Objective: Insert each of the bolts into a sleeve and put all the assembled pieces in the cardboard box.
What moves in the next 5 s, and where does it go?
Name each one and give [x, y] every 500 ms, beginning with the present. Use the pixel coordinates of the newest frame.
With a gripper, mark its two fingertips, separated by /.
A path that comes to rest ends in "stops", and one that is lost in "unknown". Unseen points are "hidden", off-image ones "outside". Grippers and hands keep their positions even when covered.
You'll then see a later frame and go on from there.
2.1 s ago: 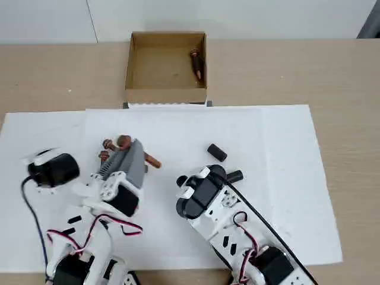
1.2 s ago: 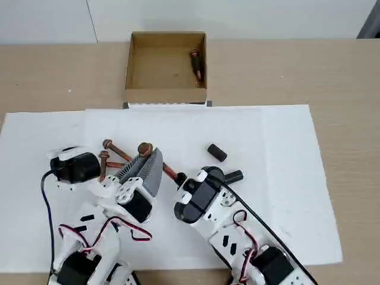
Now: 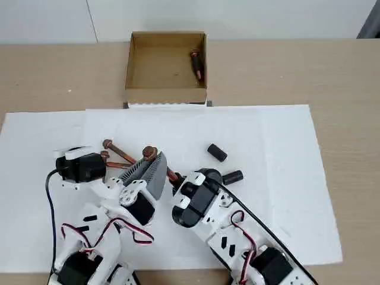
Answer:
copper flange bolt: [164, 167] [177, 185] [180, 187] [191, 183] [211, 169] [231, 156] [221, 121] [194, 65] hidden hidden hidden
black cylindrical sleeve: [181, 184] hidden hidden [189, 180] [210, 168] [231, 156] [221, 122] [194, 66] hidden hidden hidden
left gripper: [150, 156]/[162, 153] [164, 174]/[176, 173] [164, 172]/[182, 175] [152, 167]/[176, 172] [132, 163]/[147, 166] [111, 159]/[118, 159] [115, 162]/[121, 162] stops
right gripper: [175, 190]/[188, 179] [175, 191]/[187, 180] [174, 190]/[186, 180] [183, 184]/[196, 175] [203, 170]/[217, 164] [223, 156]/[239, 153] [213, 122]/[229, 118] [187, 69]/[201, 64] [183, 71]/[197, 65] [180, 73]/[194, 66] [186, 77]/[201, 71]

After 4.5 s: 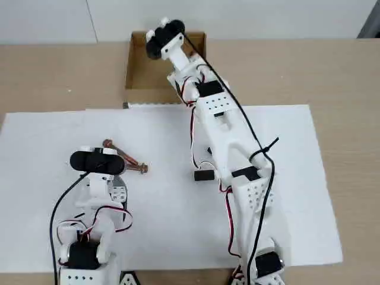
left gripper: [115, 162]/[121, 162] [115, 162]/[121, 162] [115, 162]/[121, 162] [115, 162]/[121, 162] [115, 162]/[121, 162] [115, 162]/[121, 162] [115, 162]/[121, 162] [115, 162]/[121, 162] [115, 162]/[121, 162] [114, 162]/[120, 162] [103, 157]/[110, 157]
right gripper: [180, 73]/[194, 66] [186, 77]/[201, 71] [192, 81]/[208, 75] [198, 98]/[214, 92] [204, 124]/[221, 117] [209, 149]/[227, 141] [210, 156]/[226, 147] [213, 155]/[225, 146] [217, 152]/[230, 144] [235, 153]/[249, 147] [258, 180]/[272, 175]

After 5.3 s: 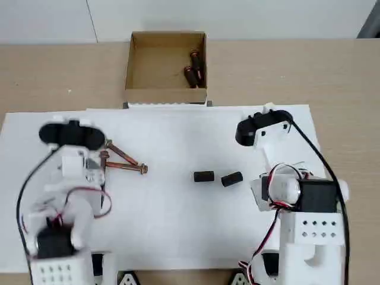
left gripper: [91, 149]/[98, 149] [95, 155]/[103, 156] [98, 161]/[107, 161] [92, 162]/[106, 163] [81, 158]/[98, 159] [86, 156]/[103, 156] [92, 158]/[106, 159] [95, 160]/[107, 162] [95, 162]/[105, 165] [95, 164]/[104, 166] [94, 165]/[103, 167]
right gripper: [265, 185]/[280, 181] [270, 184]/[285, 181] [274, 184]/[289, 181] stops

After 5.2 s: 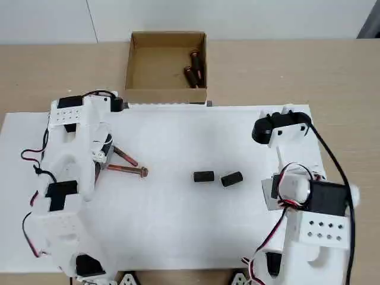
copper flange bolt: [97, 169] [91, 156] [88, 149] [94, 157] [93, 169] [122, 166] [151, 164] [165, 165] [169, 170] [172, 172] [174, 171]
black cylindrical sleeve: hidden hidden hidden hidden [263, 178] [234, 183] [205, 188] [193, 190] stops
left gripper: [94, 165]/[103, 167] [88, 151]/[98, 153] [85, 144]/[96, 145] [89, 151]/[102, 150] [88, 160]/[102, 156] [113, 158]/[128, 154] [139, 156]/[154, 152] [152, 157]/[166, 153] [155, 160]/[170, 157] [158, 161]/[173, 158] [161, 160]/[175, 158]
right gripper: [274, 184]/[289, 181] [275, 182]/[291, 179] [277, 186]/[294, 183] [272, 187]/[288, 183] [255, 182]/[271, 175] [226, 187]/[241, 179] [196, 192]/[211, 183] [185, 194]/[199, 185] stops

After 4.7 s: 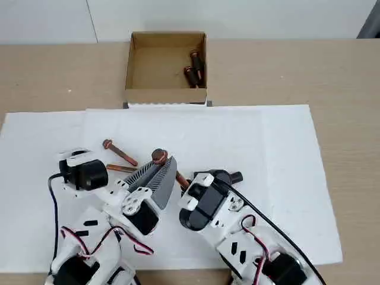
copper flange bolt: [173, 170] [175, 172] [187, 189] [190, 192] [193, 192] [197, 191] [208, 184] [219, 177] [226, 171] [223, 153] [210, 119]
black cylindrical sleeve: [191, 190] [191, 189] [190, 190] [190, 191] [193, 190] [195, 189] [207, 183] [218, 176] [226, 170] [223, 153] [210, 120]
left gripper: [159, 160]/[173, 156] [162, 161]/[176, 159] [175, 178]/[189, 178] [175, 180]/[195, 186] [161, 172]/[179, 178] [139, 159]/[147, 159] [136, 162]/[143, 162] [133, 165]/[140, 165] stops
right gripper: [183, 194]/[198, 185] [183, 194]/[197, 184] [183, 195]/[196, 185] [183, 195]/[197, 185] [186, 195]/[199, 185] [188, 194]/[202, 184] [199, 187]/[214, 178] [210, 180]/[225, 171] [217, 172]/[233, 165] [212, 153]/[230, 148] [200, 120]/[218, 115]

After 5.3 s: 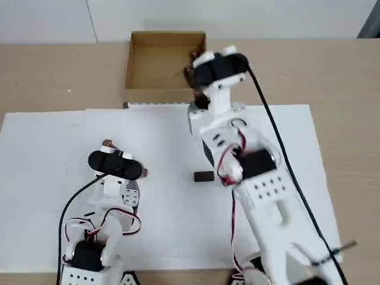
copper flange bolt: [202, 100] [191, 86] [179, 72] [173, 64] hidden [177, 68] hidden [178, 68] stops
black cylindrical sleeve: [202, 101] [191, 87] [179, 73] [173, 65] hidden [177, 68] hidden [178, 68] stops
right gripper: [192, 103]/[210, 97] [182, 90]/[198, 83] [172, 76]/[187, 69] [166, 70]/[181, 60] [164, 74]/[184, 58] [166, 75]/[186, 59] [174, 73]/[194, 58] [181, 71]/[203, 58] [206, 80]/[228, 70] [236, 104]/[258, 97] [250, 123]/[273, 117]

